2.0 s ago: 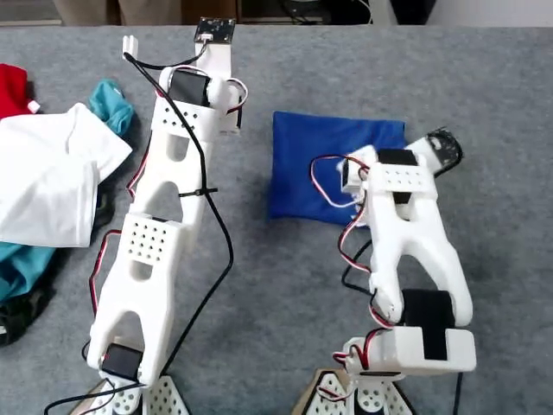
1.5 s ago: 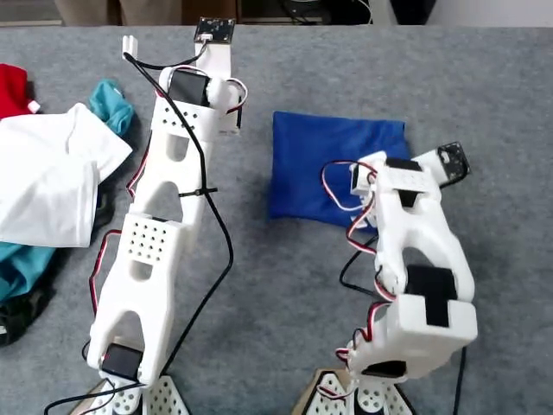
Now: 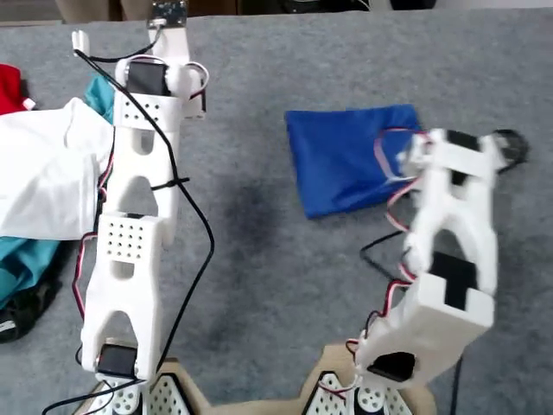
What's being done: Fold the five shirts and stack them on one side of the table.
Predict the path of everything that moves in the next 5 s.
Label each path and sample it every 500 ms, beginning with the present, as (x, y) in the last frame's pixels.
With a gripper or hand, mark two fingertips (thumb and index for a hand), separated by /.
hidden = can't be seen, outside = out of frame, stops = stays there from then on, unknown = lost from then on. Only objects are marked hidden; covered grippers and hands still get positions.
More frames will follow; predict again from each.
folded blue shirt: (359, 159) (505, 210) (531, 273) (551, 324) stops
left gripper: (173, 122)/(181, 123) (145, 117)/(154, 116) (145, 117)/(154, 116) (145, 118)/(154, 117) (145, 124)/(154, 123) (145, 130)/(154, 129) (126, 178)/(135, 177) (107, 227)/(116, 225) (121, 275)/(130, 273) stops
right gripper: (412, 177)/(417, 184) (540, 242)/(544, 249) outside outside outside outside outside (444, 169)/(453, 170) (407, 242)/(416, 242) (384, 259)/(392, 259) (380, 249)/(389, 249)

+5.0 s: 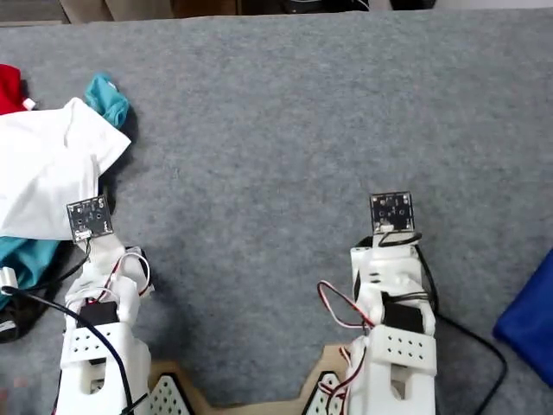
folded blue shirt: (550, 322) (550, 322) (550, 327) (550, 340) (550, 354) (550, 365) stops
gray felt table mat: (276, 207) (276, 207) (276, 210) (278, 213) (280, 217) stops
left gripper: (119, 274)/(128, 272) (119, 266)/(128, 265) (119, 266)/(128, 265) (119, 266)/(128, 265) (119, 266)/(128, 265) (119, 266)/(128, 265) (119, 266)/(128, 265) (66, 246)/(75, 242) outside outside outside
right gripper: (380, 249)/(389, 249) (380, 251)/(389, 251) (380, 251)/(389, 251) (380, 251)/(389, 251) (380, 251)/(389, 251) (380, 251)/(389, 251) (369, 249)/(378, 249) (340, 247)/(348, 245) (309, 197)/(327, 192) (309, 140)/(337, 135) (212, 107)/(249, 92)
human hand: outside (50, 402)/(17, 345) (55, 413)/(24, 363) outside outside outside outside outside outside outside outside

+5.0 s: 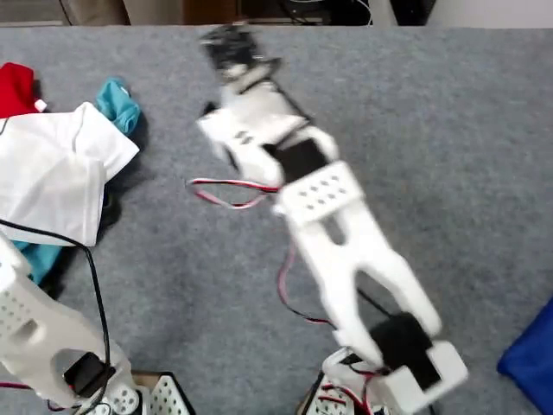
white printed shirt: (55, 175) (56, 175) (56, 175) (81, 176) (206, 186) (330, 195) (360, 203) (347, 217) (347, 225) stops
left gripper: outside outside outside outside outside (373, 134)/(385, 138) (349, 137)/(398, 144) (245, 107)/(320, 108) (134, 119)/(200, 107) (48, 173)/(96, 151) (5, 203)/(43, 178)
right gripper: (212, 107)/(249, 92) (214, 115)/(252, 98) (217, 123)/(255, 105) (244, 137)/(280, 121) (367, 172)/(393, 171) (491, 206)/(507, 222) (533, 218)/(551, 239) (458, 198)/(490, 210) (372, 209)/(405, 202) (309, 248)/(332, 220) (286, 265)/(301, 240)

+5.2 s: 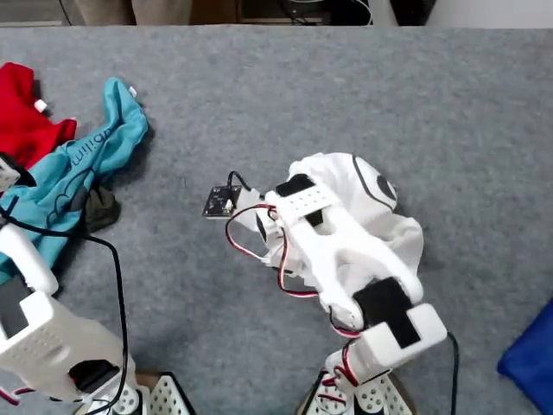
white printed shirt: (347, 225) (353, 225) (348, 214) (301, 182) (294, 207) (329, 233) (366, 255) (398, 274) (402, 277) stops
left gripper: (0, 209)/(35, 185) (0, 210)/(34, 187) (0, 210)/(34, 187) (0, 212)/(35, 189) (2, 220)/(43, 199) (29, 211)/(77, 191) (85, 211)/(136, 203) (150, 225)/(202, 231) (153, 227)/(206, 233) (194, 214)/(244, 224) (262, 194)/(312, 200)
right gripper: (287, 266)/(301, 249) (298, 246)/(303, 240) (289, 179)/(295, 173) (272, 122)/(280, 111) (270, 48)/(283, 19) (358, 96)/(368, 90) (471, 180)/(480, 177) (510, 223)/(530, 214) (434, 205)/(468, 186) (449, 210)/(486, 191) (479, 217)/(519, 208)

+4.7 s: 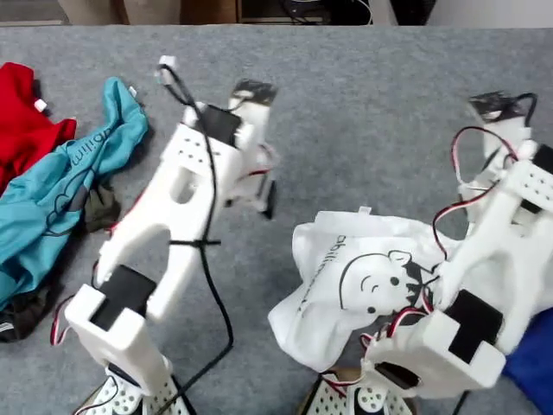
white printed shirt: (402, 277) (402, 277) (402, 277) (402, 277) (397, 277) (384, 267) (373, 259) (369, 255) (351, 205) (338, 170) (331, 156)
left gripper: (221, 206)/(270, 218) (289, 187)/(340, 188) (304, 221)/(347, 221) (320, 233)/(330, 233) (311, 235)/(318, 236) (289, 207)/(296, 207) (271, 184)/(278, 183) (271, 179)/(278, 178) (244, 116)/(251, 114) (211, 84)/(217, 81) (173, 71)/(180, 68)
right gripper: (477, 216)/(515, 201) (480, 218)/(522, 213) (512, 227)/(546, 238) (518, 232)/(534, 239) (529, 233)/(536, 238) (513, 224)/(520, 228) (500, 215)/(507, 220) (491, 207)/(498, 211) (476, 144)/(483, 147) (478, 84)/(485, 85) (498, 53)/(508, 55)

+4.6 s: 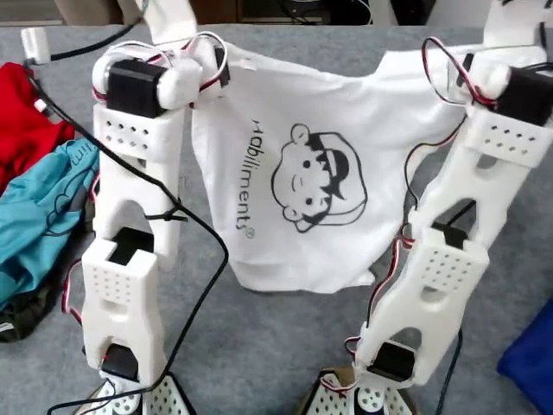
white printed shirt: (335, 164) (330, 153) (324, 143) (324, 203) (333, 229) (322, 211) (313, 194) (308, 185) (313, 202) (318, 218) (322, 232)
left gripper: (204, 80)/(211, 76) (165, 69)/(173, 66) (126, 59)/(135, 55) (73, 176)/(82, 171) (59, 197)/(67, 192) (101, 164)/(110, 159) (129, 127)/(138, 122) (146, 103)/(154, 100) (153, 144)/(161, 142) (161, 184)/(169, 184) (167, 219)/(175, 220)
right gripper: (479, 73)/(486, 73) (503, 48)/(514, 51) (527, 24)/(541, 28) (550, 76)/(551, 81) (551, 186)/(551, 195) (521, 73)/(529, 74) (464, 37)/(475, 36) (407, 60)/(415, 58) (410, 107)/(418, 104) (412, 154)/(421, 151) (415, 198)/(424, 194)

